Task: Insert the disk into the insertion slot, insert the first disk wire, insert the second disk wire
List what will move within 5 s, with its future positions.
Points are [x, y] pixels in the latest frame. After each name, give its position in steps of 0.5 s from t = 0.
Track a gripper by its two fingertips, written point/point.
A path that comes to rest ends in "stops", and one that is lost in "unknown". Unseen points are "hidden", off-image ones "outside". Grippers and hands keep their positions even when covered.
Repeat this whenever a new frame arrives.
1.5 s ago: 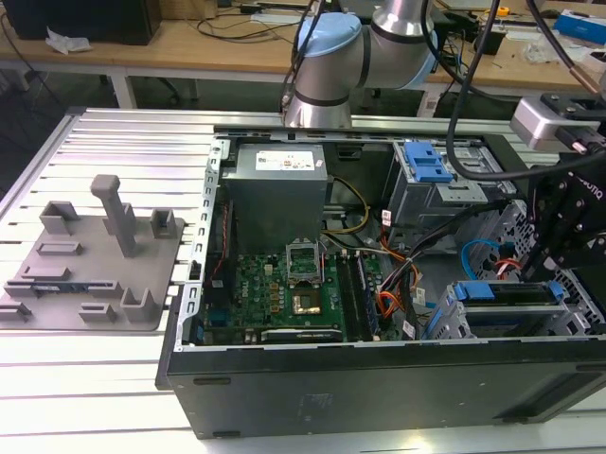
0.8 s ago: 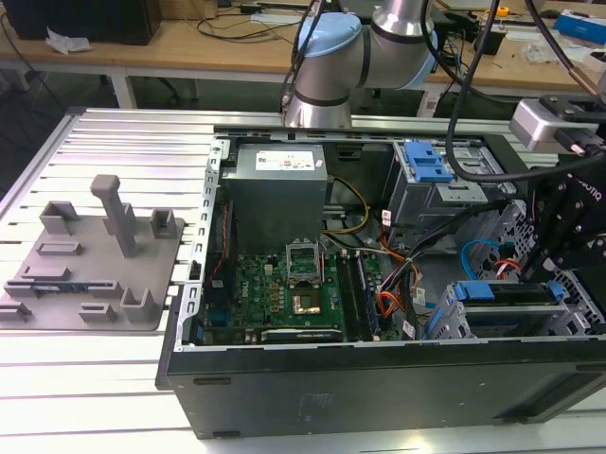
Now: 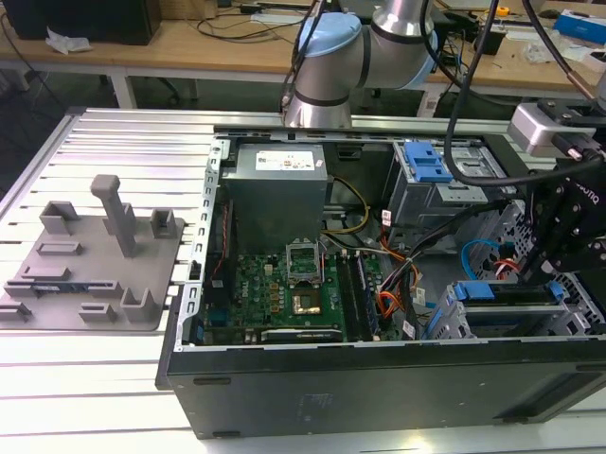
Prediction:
gripper: [529, 271]/[532, 276] [528, 272]/[531, 277] [528, 273]/[531, 278] [527, 274]/[530, 279] [527, 275]/[530, 280] [526, 277]/[529, 282] [525, 278]/[528, 283] [526, 264]/[539, 284] [533, 247]/[553, 276] stops

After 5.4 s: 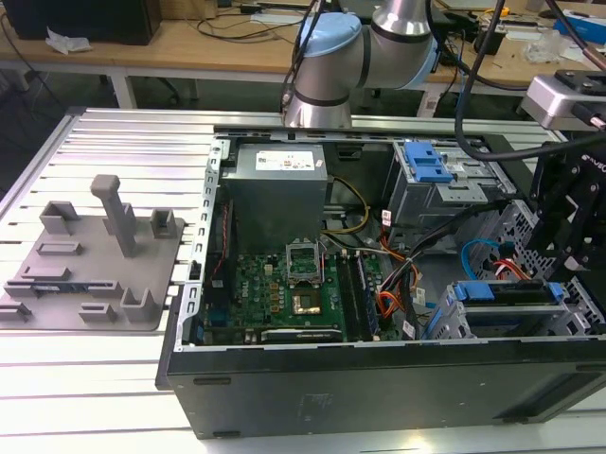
gripper: [533, 246]/[554, 275] [533, 246]/[554, 275] [530, 233]/[551, 258] [523, 224]/[544, 248] [523, 224]/[543, 248] [520, 223]/[541, 246] [515, 223]/[536, 246] [511, 224]/[534, 247] [504, 226]/[527, 248] [503, 231]/[527, 253] [501, 232]/[523, 253]

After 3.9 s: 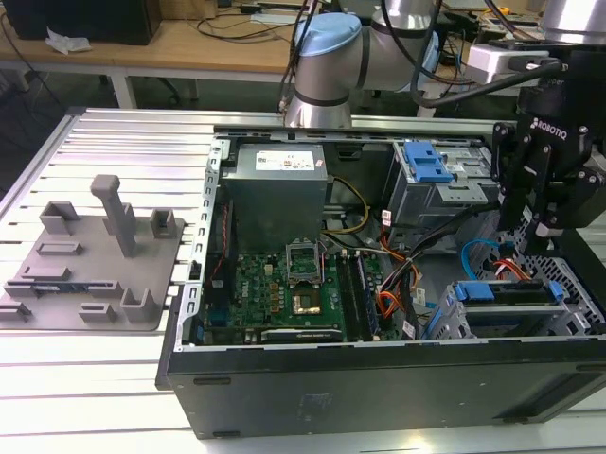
gripper: [504, 225]/[527, 247] [503, 230]/[527, 252] [501, 231]/[525, 253] [502, 235]/[520, 251] [499, 233]/[517, 250] [498, 235]/[517, 250] [498, 238]/[517, 253] [499, 241]/[517, 255] [497, 240]/[515, 254] [498, 242]/[511, 251] [496, 241]/[510, 250]

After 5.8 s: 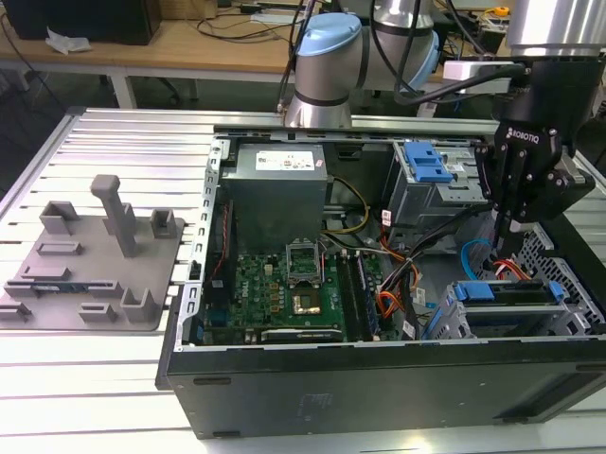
gripper: [501, 245]/[504, 247] [502, 246]/[506, 249] [502, 245]/[506, 248] [500, 242]/[504, 246] [499, 244]/[503, 248] [502, 253]/[505, 257] [505, 259]/[509, 263] [502, 254]/[505, 258] [501, 253]/[504, 258] [501, 253]/[504, 258] [504, 259]/[507, 264]

